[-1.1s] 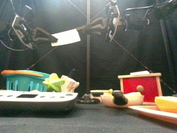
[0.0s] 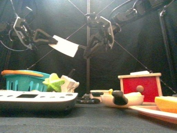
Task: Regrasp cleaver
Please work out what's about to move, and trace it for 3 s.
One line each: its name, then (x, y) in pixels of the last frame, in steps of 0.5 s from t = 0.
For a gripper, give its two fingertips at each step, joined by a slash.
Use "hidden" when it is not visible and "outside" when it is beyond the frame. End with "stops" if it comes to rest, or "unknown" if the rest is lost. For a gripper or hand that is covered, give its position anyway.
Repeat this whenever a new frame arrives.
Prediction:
white toy cleaver with dark handle: (68, 47) (68, 48) (69, 46) (69, 48) (69, 49) (69, 50) (69, 51)
left gripper: (58, 42)/(56, 42) (57, 47)/(56, 47) (58, 48)/(57, 47) (58, 49)/(57, 48) (58, 50)/(57, 49) (58, 50)/(57, 50) (58, 51)/(57, 51)
right gripper: (84, 56)/(87, 58) (85, 52)/(87, 53) (86, 49)/(90, 49) (87, 48)/(91, 50) (87, 49)/(90, 51) (86, 49)/(88, 51) (85, 50)/(87, 51)

